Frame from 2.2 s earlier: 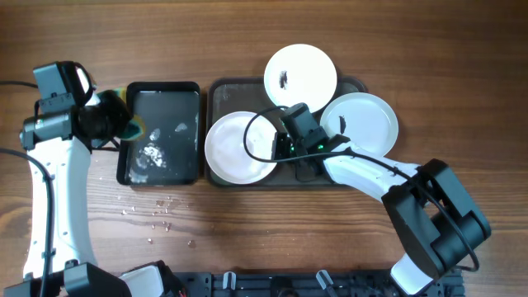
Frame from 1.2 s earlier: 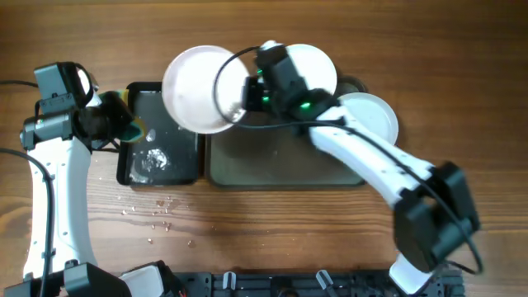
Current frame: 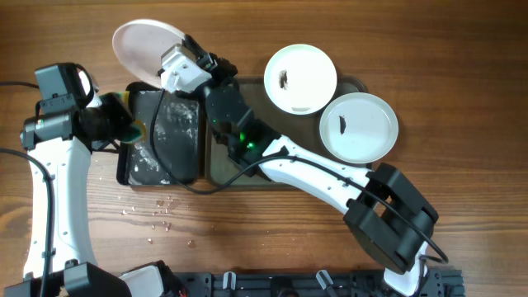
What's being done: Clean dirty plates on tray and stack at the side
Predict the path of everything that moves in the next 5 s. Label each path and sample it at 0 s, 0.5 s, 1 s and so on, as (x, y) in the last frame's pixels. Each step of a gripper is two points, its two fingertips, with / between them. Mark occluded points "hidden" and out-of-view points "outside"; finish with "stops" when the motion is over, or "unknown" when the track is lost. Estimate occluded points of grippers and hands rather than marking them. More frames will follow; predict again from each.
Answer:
pink plate: (151, 54) (175, 54) (200, 55) (224, 56) (301, 74) (377, 93) (438, 108) stops
green and yellow sponge: (125, 117) (125, 117) (125, 117) (125, 116) (145, 122) (166, 128) (185, 133) (193, 135) (200, 137) (198, 128) (196, 120)
black water tub: (162, 134) (162, 134) (162, 134) (162, 134) (162, 134) (162, 134) (163, 134) (168, 134) (176, 134) stops
robot's left gripper: (125, 118)/(125, 118) (125, 118)/(125, 118) (125, 118)/(125, 118) (126, 117)/(126, 117) (153, 119)/(153, 119) (169, 125)/(170, 125) (185, 131)/(185, 131) (198, 134)/(198, 134) (206, 135)/(206, 135) (200, 125)/(200, 125) (196, 120)/(196, 120)
robot's right gripper: (185, 37)/(186, 36) (180, 36)/(180, 35) (202, 58)/(202, 58) (270, 41)/(270, 41) (421, 62)/(421, 62) (486, 98)/(486, 98) (466, 102)/(475, 112) (409, 84)/(420, 92) (371, 83)/(383, 89) (339, 80)/(355, 82) (333, 82)/(346, 82)

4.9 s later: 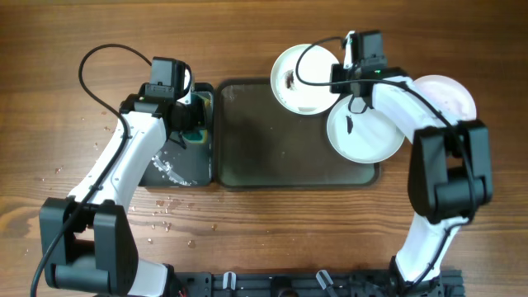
cream white plate: (307, 79) (286, 102) (264, 125) (259, 131) (261, 131) (262, 131) (263, 131) (262, 132) (260, 132) stops
green and yellow sponge: (196, 120) (196, 120) (197, 120) (211, 123) (224, 125) (234, 126) (237, 128) (239, 130) (245, 133) (256, 134) (259, 131)
robot's left gripper: (196, 119)/(196, 119) (196, 120)/(196, 120) (196, 120)/(196, 120) (211, 125)/(212, 125) (225, 123)/(225, 123) (235, 127)/(235, 126) (238, 129)/(238, 129) (240, 130)/(240, 130) (244, 133)/(244, 133) (260, 135)/(260, 135) (264, 129)/(264, 129)
robot's right gripper: (333, 77)/(348, 77) (321, 90)/(321, 90) (298, 129)/(298, 129) (292, 135)/(298, 136) (296, 127)/(298, 127) (295, 125)/(297, 125) (296, 128)/(296, 128) (294, 129)/(294, 129) stops

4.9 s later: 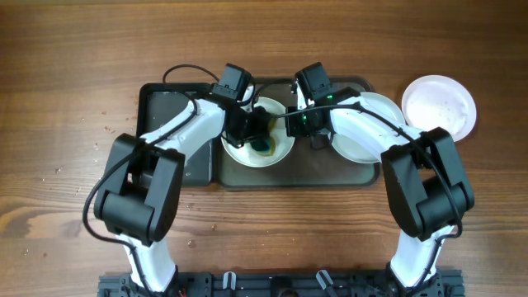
green and yellow sponge: (262, 134) (246, 116) (216, 112) (207, 121) (198, 130) (190, 119) (219, 112) (243, 124) (250, 125) stops
robot's left gripper: (268, 135)/(268, 135) (248, 114)/(249, 114) (217, 113)/(217, 113) (193, 123)/(193, 123) (194, 135)/(194, 135) (188, 117)/(189, 117) (223, 112)/(223, 112) (244, 123)/(244, 123) (245, 129)/(246, 129) (261, 128)/(261, 128) (269, 125)/(269, 125)

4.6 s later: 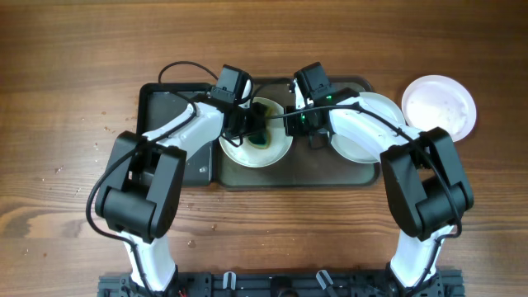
cream white plate: (256, 132) (256, 132) (256, 132) (254, 130) (254, 130) (254, 130) (255, 129) (256, 127) (250, 118) (228, 95) (190, 90)
green and yellow sponge: (259, 127) (252, 128) (245, 129) (241, 113) (240, 100) (197, 108) (159, 123) (158, 128) (157, 132) (157, 138) (158, 145)
robot's left gripper: (265, 128)/(265, 128) (266, 121)/(266, 121) (248, 126)/(248, 126) (244, 112)/(244, 112) (247, 103)/(247, 103) (193, 108)/(193, 108) (155, 133)/(155, 132) (160, 143)/(161, 143) (157, 132)/(157, 132) (158, 139)/(158, 139) (159, 146)/(159, 146)
robot's right gripper: (288, 127)/(289, 127) (288, 127)/(289, 127) (288, 127)/(289, 127) (288, 127)/(289, 127) (287, 127)/(289, 127) (287, 127)/(290, 127) (288, 127)/(289, 127) (290, 130)/(290, 130) (292, 116)/(292, 116) (260, 91)/(261, 91) (230, 84)/(230, 84)

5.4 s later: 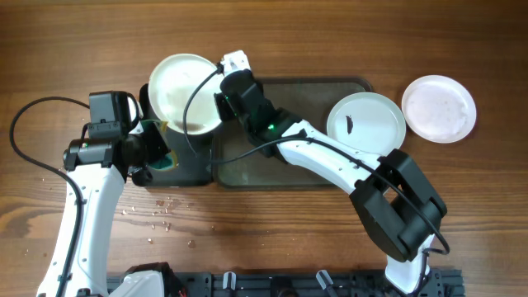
cream white plate: (189, 94) (171, 71) (164, 45) (172, 40) (195, 90) (233, 75) (331, 76) (443, 86) (450, 99) (439, 108) (439, 108)
robot's right gripper: (224, 82)/(224, 82) (202, 52)/(202, 52) (192, 34)/(192, 34) (197, 31)/(197, 31) (220, 73)/(220, 73) (247, 60)/(247, 60) (403, 56)/(404, 56) (505, 101)/(506, 101) (491, 119)/(491, 119) (463, 119)/(481, 144) (405, 116)/(426, 126)

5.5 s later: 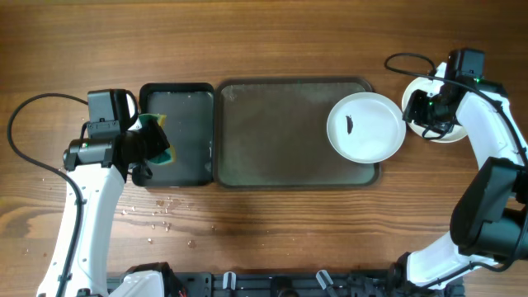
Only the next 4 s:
pale blue plate: (366, 128) (366, 128) (334, 122) (278, 129) (259, 135) stops
green and yellow sponge: (157, 139) (157, 139) (157, 139) (157, 139) (159, 135) (174, 130) (182, 135) (183, 137) (177, 130)
robot's left gripper: (157, 140)/(157, 140) (157, 140)/(157, 140) (157, 139)/(157, 139) (157, 139)/(157, 139) (156, 135)/(156, 135) (174, 127)/(174, 127) (183, 135)/(183, 135) (184, 138)/(184, 138) (177, 130)/(178, 130)
robot's right gripper: (405, 115)/(422, 121) (401, 126)/(407, 128) (371, 128)/(371, 128) (309, 124)/(309, 125) (290, 128)/(303, 129) (288, 116)/(302, 114) (287, 121)/(305, 118) stops

